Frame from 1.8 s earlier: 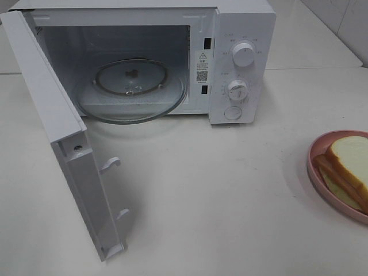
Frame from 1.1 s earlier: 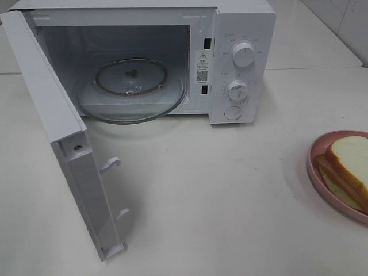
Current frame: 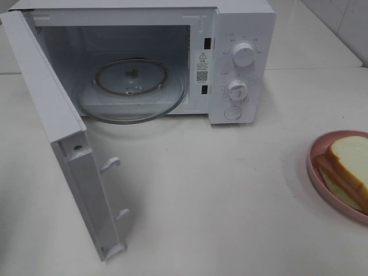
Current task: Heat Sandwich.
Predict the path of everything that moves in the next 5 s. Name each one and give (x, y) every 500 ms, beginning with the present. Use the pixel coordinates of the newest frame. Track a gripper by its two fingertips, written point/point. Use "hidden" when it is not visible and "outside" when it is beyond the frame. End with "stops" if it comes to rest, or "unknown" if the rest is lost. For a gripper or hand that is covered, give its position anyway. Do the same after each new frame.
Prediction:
white microwave door: (63, 132) (63, 132) (63, 132) (63, 132) (73, 126) (94, 111) (109, 91) (114, 78) (114, 70) stops
black robot gripper: outside outside outside outside (34, 91)/(35, 132) (62, 92)/(72, 129) (96, 79)/(116, 108) (124, 67)/(152, 91) (147, 61)/(177, 80) (161, 58)/(192, 76) (162, 59)/(193, 78)

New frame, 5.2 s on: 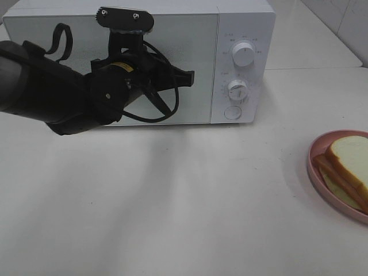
black robot gripper: (163, 60)/(193, 78) (138, 67)/(171, 85) (163, 137)/(182, 133) (138, 187)/(159, 186) (52, 169)/(71, 174) outside outside outside outside outside outside

